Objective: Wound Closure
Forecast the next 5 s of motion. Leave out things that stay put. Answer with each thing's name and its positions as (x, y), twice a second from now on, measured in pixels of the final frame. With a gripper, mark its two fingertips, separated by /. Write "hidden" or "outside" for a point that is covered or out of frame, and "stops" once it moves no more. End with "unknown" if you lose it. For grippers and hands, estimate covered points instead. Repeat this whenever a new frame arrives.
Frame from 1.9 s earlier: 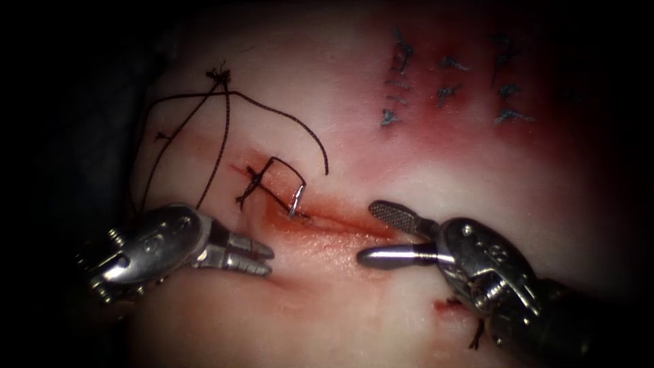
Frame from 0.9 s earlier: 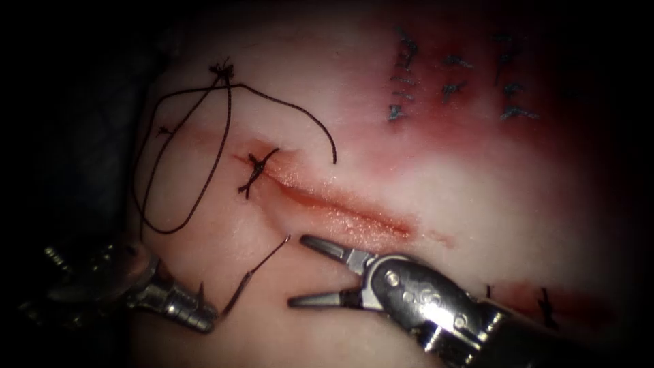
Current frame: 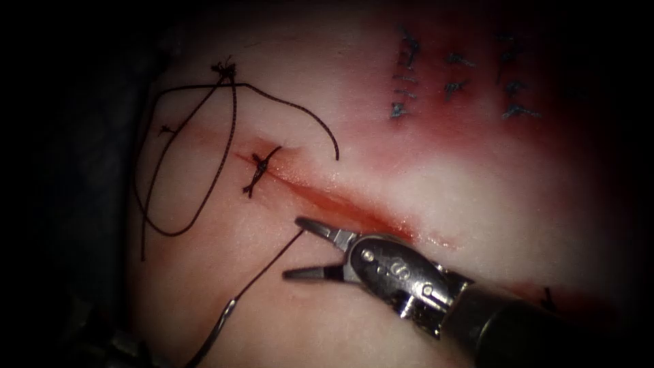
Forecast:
curved suture needle: (213, 335) (222, 346) (194, 310) (176, 321) (189, 325) (187, 325) (183, 318) (181, 316) (179, 314) (173, 281) (142, 252)
black suture thread: (216, 167) (235, 131) (235, 126) (234, 129) (239, 125) (252, 106) (254, 105) (261, 105) (269, 105) (289, 119) (284, 142)
small black thread clump: (224, 70) (224, 70) (224, 70) (224, 70) (224, 70) (224, 70) (224, 70) (225, 70) (226, 70) (252, 51) (263, 50)
left gripper: (178, 367)/(171, 367) (195, 367)/(188, 367) (155, 352)/(149, 367) (139, 367)/(133, 367) (154, 367)/(148, 367) (152, 367)/(146, 367) (149, 366)/(143, 367) (149, 367)/(143, 367) (148, 367)/(142, 367) (140, 341)/(135, 364) (114, 301)/(119, 324)
right gripper: (296, 221)/(283, 275) (294, 220)/(281, 273) (321, 211)/(305, 270) (334, 206)/(332, 215) (316, 204)/(314, 211) (314, 207)/(308, 221) (324, 199)/(307, 236) (301, 213)/(292, 236) (278, 227)/(276, 235) (280, 289)/(278, 297) (246, 318)/(244, 324)

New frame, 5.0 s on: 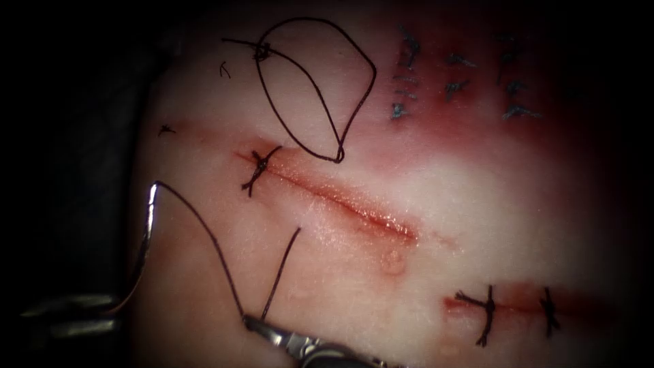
curved suture needle: (142, 252) (66, 187) (73, 189) (86, 197) (85, 189) (71, 166) (55, 140) (40, 114) (87, 129) (126, 128) (93, 76)
black suture thread: (284, 142) (261, 134) (260, 136) (258, 159) (254, 173) (252, 163) (252, 147) (252, 131) (252, 162) (250, 201) (237, 160)
left gripper: (114, 301)/(119, 324) (35, 237)/(39, 257) (47, 239)/(52, 259) (66, 247)/(70, 265) (64, 238)/(69, 255) (52, 210)/(57, 227) (43, 179)/(48, 196) (34, 148)/(40, 165) (82, 167)/(87, 185) (122, 165)/(128, 184) (96, 110)/(101, 125)
right gripper: (246, 318)/(244, 324) (283, 251)/(270, 310) (278, 244)/(274, 268) (271, 300)/(269, 309) (257, 334)/(255, 341) (258, 303)/(253, 321) (270, 258)/(263, 295) (283, 214)/(273, 270) (278, 287)/(274, 306) (237, 356)/(235, 357) (285, 327)/(276, 367)

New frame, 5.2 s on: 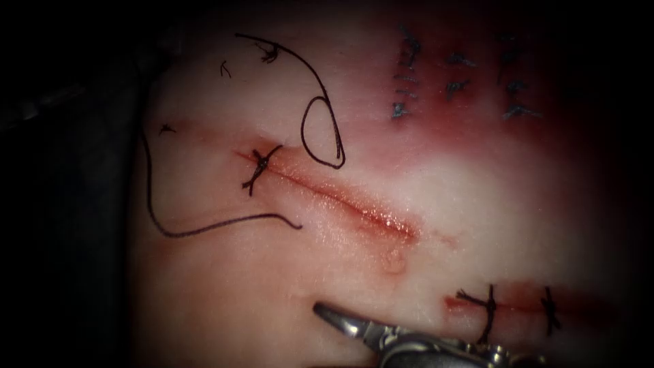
curved suture needle: (74, 51) (75, 77) (77, 103) (89, 131) (114, 135) (116, 132) (114, 126) (116, 135) (116, 141) (119, 144) (124, 141)
black suture thread: (231, 136) (230, 147) (228, 158) (228, 181) (251, 232) (229, 220) (219, 219) (219, 219) (215, 219) (210, 222) (209, 227)
left gripper: (79, 84)/(84, 96) (84, 108)/(91, 123) (90, 132)/(98, 149) (100, 165)/(109, 183) (129, 172)/(136, 190) (130, 169)/(137, 186) (128, 163)/(136, 181) (131, 172)/(139, 189) (129, 178)/(136, 196) (130, 180)/(138, 198) (135, 177)/(143, 195)
right gripper: (314, 307)/(301, 367) (300, 273)/(292, 311) (286, 239)/(282, 253) (297, 272)/(295, 281) (246, 367)/(244, 367) (227, 367)/(225, 367) outside (310, 252)/(304, 311) (288, 232)/(286, 261) (286, 267)/(285, 277) (290, 309)/(289, 321)

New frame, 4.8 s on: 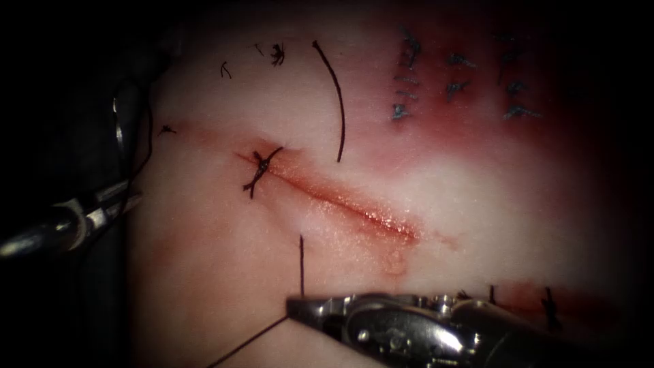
curved suture needle: (121, 145) (128, 134) (136, 124) (183, 79) (235, 56) (254, 68) (263, 82) (270, 94) stops
black suture thread: (208, 225) (210, 229) (211, 233) (205, 226) (208, 203) (211, 192) (208, 192) stops
small black thread clump: (277, 53) (277, 53) (277, 53) (277, 53) (277, 53) (274, 43) (269, 25) (265, 11) stops
left gripper: (132, 181)/(141, 198) (139, 171)/(146, 189) (145, 160)/(151, 180) (197, 116)/(202, 135) (252, 91)/(258, 109) (232, 128)/(239, 151) (174, 187)/(183, 217) (141, 269)/(148, 307) outside outside outside
right gripper: (288, 303)/(287, 312) (293, 319)/(291, 335) (298, 335)/(295, 359) (346, 353)/(339, 367) (375, 362)/(366, 367) (367, 364)/(360, 367) (357, 365)/(351, 367) (349, 366)/(344, 367) outside outside outside

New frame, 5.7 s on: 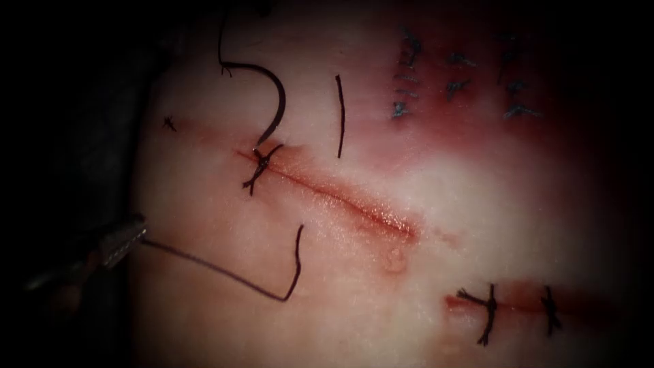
black suture thread: (204, 192) (204, 192) (204, 193) (204, 191) (211, 183) (226, 174) (242, 165) (246, 154) (246, 141) (247, 148) (244, 153)
small black thread clump: (265, 11) (265, 11) (266, 11) (267, 8) (265, 5) hidden hidden hidden hidden (279, 2) (280, 3)
left gripper: (141, 217)/(146, 231) (128, 215)/(136, 246) (119, 215)/(126, 244) (120, 208)/(123, 220) (142, 190)/(145, 202) (191, 174)/(194, 188) (240, 159)/(243, 174) (263, 175)/(264, 188) (279, 200)/(279, 211) (280, 220)/(281, 232) (276, 234)/(277, 246)
right gripper: outside outside outside outside (383, 343)/(377, 347) (327, 288)/(323, 296) (271, 234)/(268, 244) (259, 189)/(253, 209) (257, 147)/(248, 178) (268, 136)/(242, 198) (256, 155)/(238, 217)

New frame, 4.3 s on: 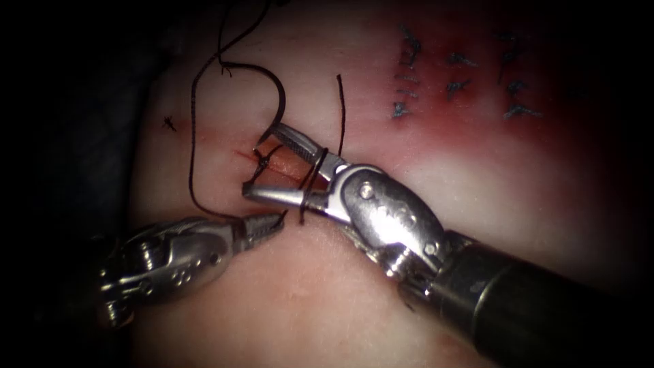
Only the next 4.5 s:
black suture thread: (248, 146) (245, 151) (238, 151) (232, 147) (250, 141) (264, 134) (280, 125) (300, 119) (313, 116) (315, 117)
small black thread clump: (278, 2) (279, 3) hidden hidden hidden hidden hidden hidden (302, 2) (305, 2)
left gripper: (282, 215)/(283, 226) (278, 229)/(279, 241) (263, 208)/(264, 221) (255, 170)/(256, 184) (270, 163)/(270, 176) (283, 167)/(283, 179) (292, 175)/(292, 188) (299, 170)/(300, 182) (299, 171)/(300, 183) (295, 175)/(296, 187)
right gripper: (273, 128)/(243, 191) (261, 147)/(240, 209) (254, 171)/(238, 230) (241, 199)/(226, 249) (233, 206)/(227, 250) (254, 188)/(251, 225) (285, 159)/(273, 192) (316, 144)/(298, 177) (327, 148)/(306, 183) (332, 146)/(307, 185)

